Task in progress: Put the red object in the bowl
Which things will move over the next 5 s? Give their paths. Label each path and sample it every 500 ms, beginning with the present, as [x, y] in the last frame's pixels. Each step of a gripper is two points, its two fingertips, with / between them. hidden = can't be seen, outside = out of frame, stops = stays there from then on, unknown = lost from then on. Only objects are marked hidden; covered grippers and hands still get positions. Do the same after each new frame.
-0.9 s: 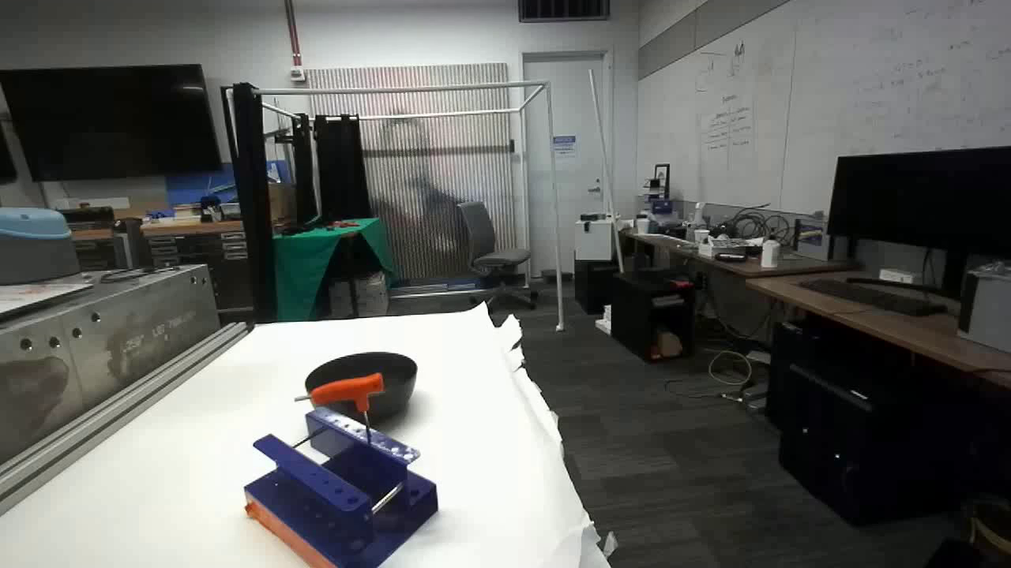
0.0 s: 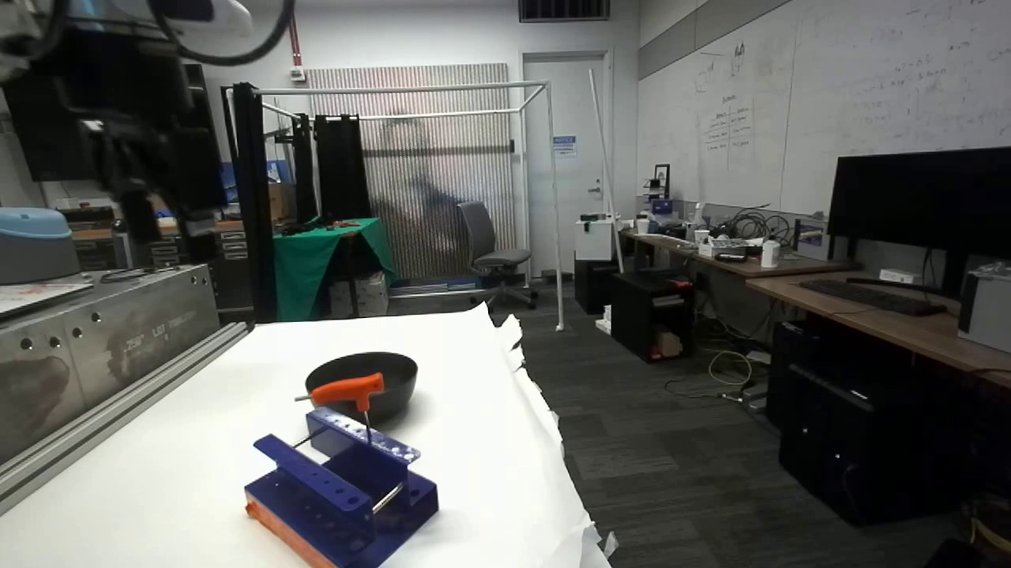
red T-handle hex key: [352, 399] [352, 399] [352, 399] [352, 399] [354, 361] [329, 217] [306, 218] [302, 339] [294, 347] [305, 350] [323, 355]
gripper: [208, 261]/[156, 244] [321, 342]/[294, 323] [361, 390]/[339, 364] [347, 415]/[338, 398] [341, 376]/[337, 369] [324, 221]/[318, 216] [299, 222]/[292, 213] [302, 345]/[294, 336] [302, 364]/[295, 355] [280, 315]/[272, 305] [327, 319]/[318, 311]

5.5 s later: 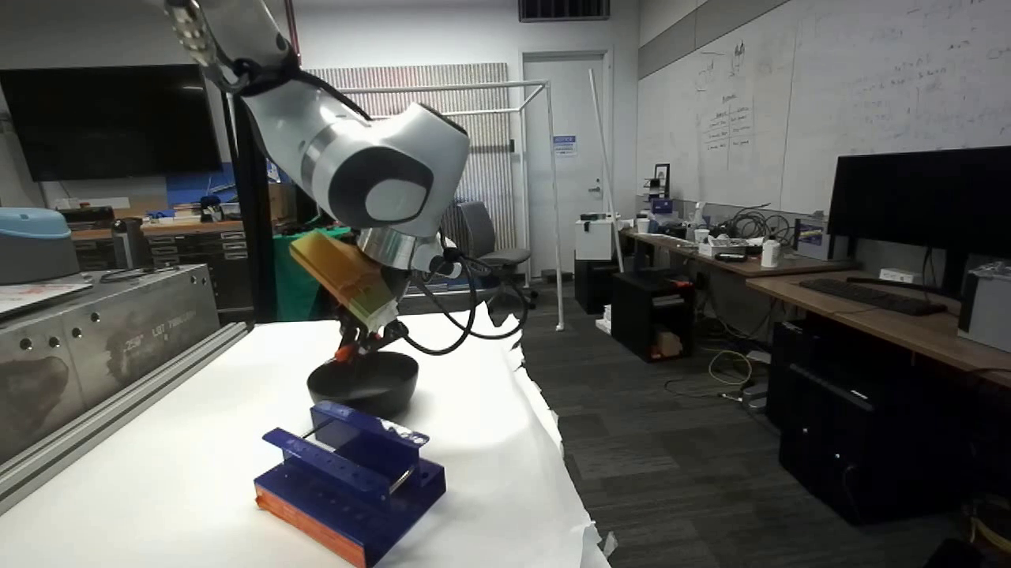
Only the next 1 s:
red T-handle hex key: [341, 360] [322, 381] [303, 403]
gripper: [353, 365]/[344, 357] [353, 378]/[337, 364] [344, 356]/[312, 313]

